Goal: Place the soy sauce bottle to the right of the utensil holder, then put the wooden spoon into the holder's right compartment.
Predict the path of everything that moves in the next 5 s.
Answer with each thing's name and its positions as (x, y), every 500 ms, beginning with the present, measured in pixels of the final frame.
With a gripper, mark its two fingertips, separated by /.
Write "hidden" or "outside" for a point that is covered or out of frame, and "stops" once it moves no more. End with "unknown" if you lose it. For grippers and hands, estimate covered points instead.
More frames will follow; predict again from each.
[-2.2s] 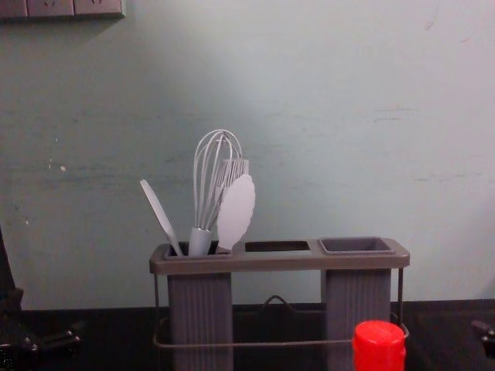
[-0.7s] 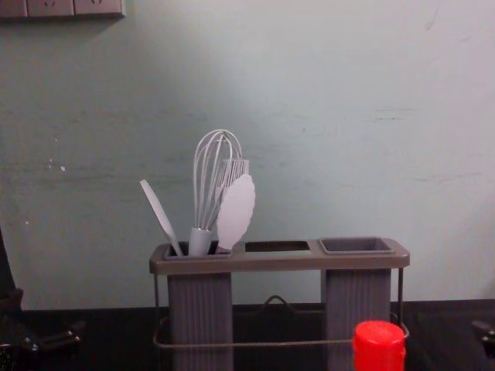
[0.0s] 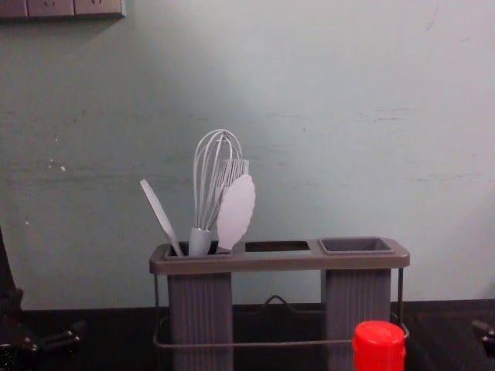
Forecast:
soy sauce bottle with red cap: (379, 348) (379, 348) (379, 348) (379, 348) (379, 348) (379, 348) (379, 348) (379, 348) (379, 348) (386, 339) (431, 316)
robot's right gripper: (480, 331)/outside (490, 336)/outside outside outside (471, 361)/outside outside/(472, 321) outside/(417, 323) outside/(376, 323) (323, 361)/(362, 328) (342, 331)/(364, 313) (396, 262)/(418, 248)

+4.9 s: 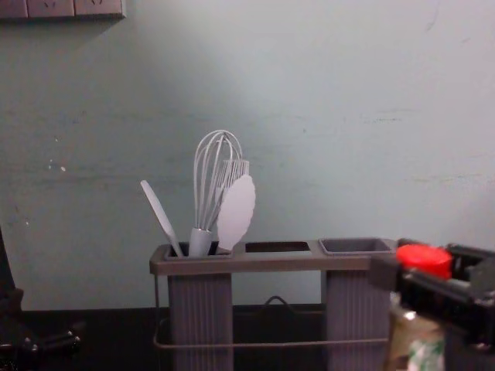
soy sauce bottle with red cap: (418, 315) (481, 321) (484, 320) (473, 317) (461, 314) (453, 315) (447, 316) (445, 316) stops
robot's right gripper: (379, 269)/(401, 254) (464, 261)/(485, 249) (473, 256)/(493, 246) (452, 250)/(471, 242) (438, 244)/(458, 237) (431, 247)/(450, 242) (425, 246)/(444, 240) (418, 246)/(448, 238) (420, 231)/(470, 217) (437, 223)/(489, 209) (444, 223)/outside

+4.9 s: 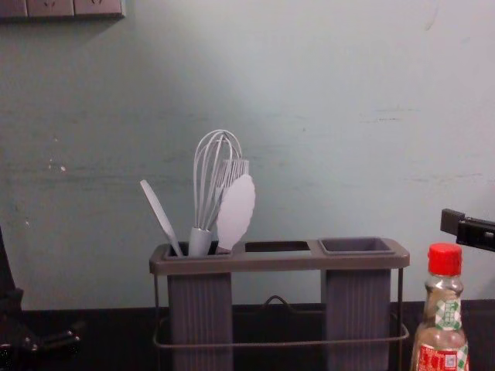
robot's right gripper: (445, 222)/outside (422, 245)/(479, 220) (374, 307)/(435, 272) (348, 349)/(411, 309) (345, 347)/(409, 310) (345, 348)/(409, 310) outside/(404, 347) outside outside outside outside

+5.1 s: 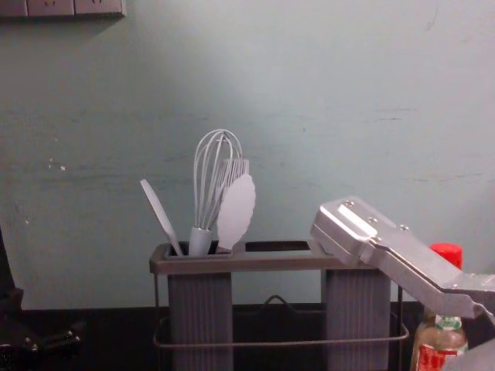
wooden spoon: hidden hidden hidden hidden hidden hidden (359, 345) (395, 306) (436, 271) (447, 264) (447, 264)
robot's right gripper: outside outside outside outside outside outside outside/(380, 351) (346, 301)/(401, 276) (380, 239)/(435, 226) (392, 230)/(445, 221) (393, 230)/(446, 220)

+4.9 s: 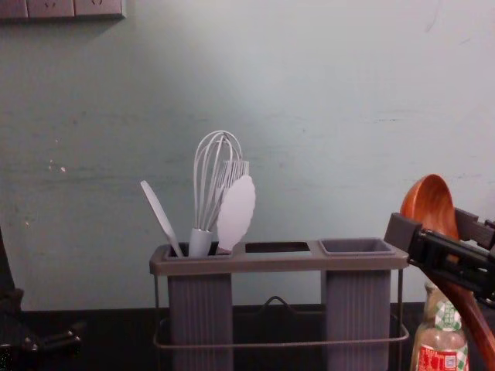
wooden spoon: (447, 264) (449, 264) (432, 214) (381, 128) (349, 111) (335, 111) (330, 122) (332, 147) (338, 162) (340, 182) (343, 200)
robot's right gripper: (393, 230)/(446, 220) (394, 229)/(447, 219) (368, 135)/(418, 133) (332, 52)/(374, 59) (307, 40)/(347, 47) (295, 44)/(335, 50) (289, 57)/(329, 63) (294, 83)/(334, 88) (303, 95)/(344, 99) (304, 119)/(346, 123) (308, 138)/(349, 142)

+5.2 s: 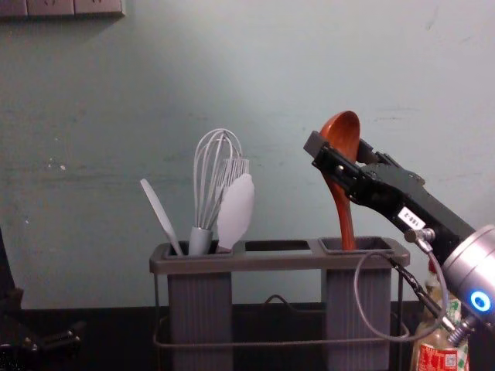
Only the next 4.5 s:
wooden spoon: (344, 207) (343, 230) (338, 254) stops
robot's right gripper: (312, 142)/(353, 146) (312, 142)/(361, 147) (324, 108)/(373, 116) (365, 65)/(416, 74) (427, 47)/(479, 53) (481, 77)/outside outside outside outside outside

